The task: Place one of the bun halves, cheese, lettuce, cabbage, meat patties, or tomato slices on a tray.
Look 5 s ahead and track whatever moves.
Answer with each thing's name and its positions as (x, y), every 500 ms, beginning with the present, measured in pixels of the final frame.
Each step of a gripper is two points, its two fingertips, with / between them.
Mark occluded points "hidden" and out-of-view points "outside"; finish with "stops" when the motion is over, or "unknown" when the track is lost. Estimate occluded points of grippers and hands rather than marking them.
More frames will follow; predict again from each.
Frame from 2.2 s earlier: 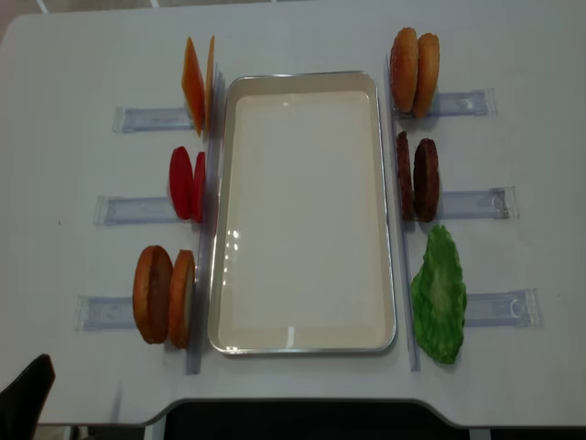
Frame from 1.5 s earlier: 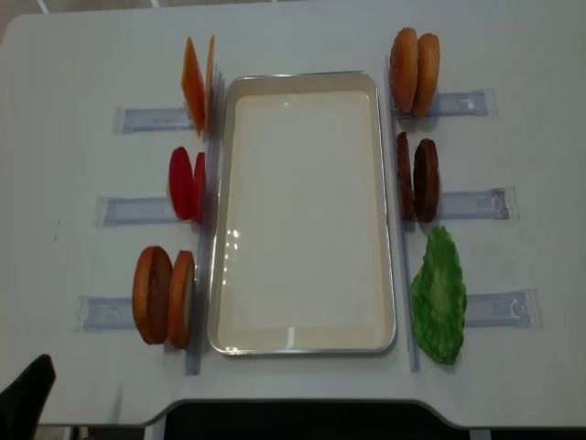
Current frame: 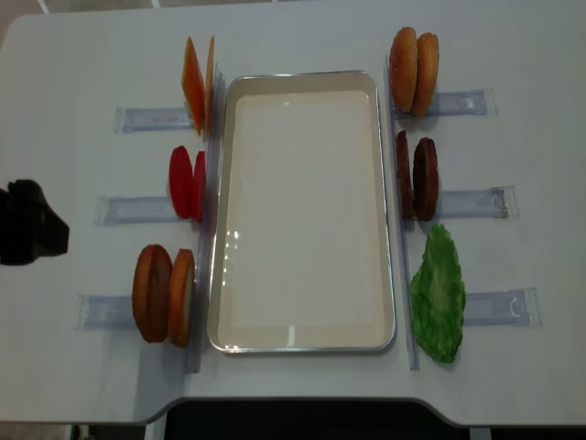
robot's left gripper: outside/(37, 224) outside/(44, 221) (4, 220)/(76, 223) (75, 244)/(148, 248) (121, 266)/(192, 274) (157, 268)/(224, 276) (158, 269)/(225, 277) (163, 279)/(228, 289) (167, 286)/(227, 297) (172, 294)/(188, 297) (167, 293)/(180, 296)

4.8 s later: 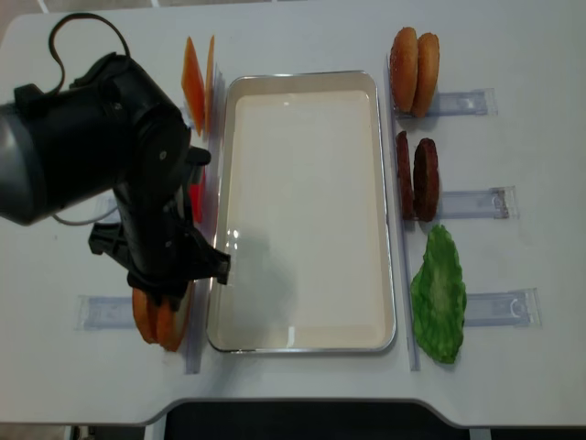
bun half with pale cut face: (175, 302) (181, 300) (188, 298) (207, 266) (243, 225) (276, 229) (297, 234) (298, 244) (298, 246) (295, 249) (288, 259)
robot's left gripper: (167, 294)/(180, 297) (173, 290)/(187, 293) (183, 296)/(196, 298) (181, 260)/(195, 260) (243, 231)/(254, 229) (291, 243)/(301, 241) (317, 259)/(327, 257) (316, 266)/(326, 263) (314, 267)/(323, 265) (308, 271)/(321, 268) (289, 281)/(327, 274)

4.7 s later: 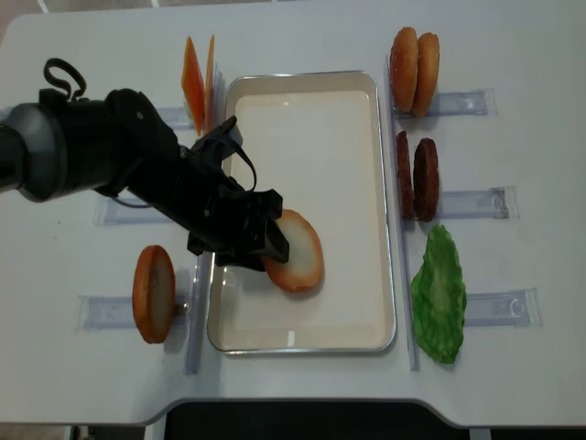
bun half with pale cut face: (292, 250) (284, 265) stops
robot's left gripper: (297, 276)/(325, 271) (272, 289)/(317, 281) (258, 277)/(306, 272) (183, 245)/(239, 247) (139, 216)/(198, 222) (15, 170)/(78, 170) outside/(1, 161) outside outside outside outside

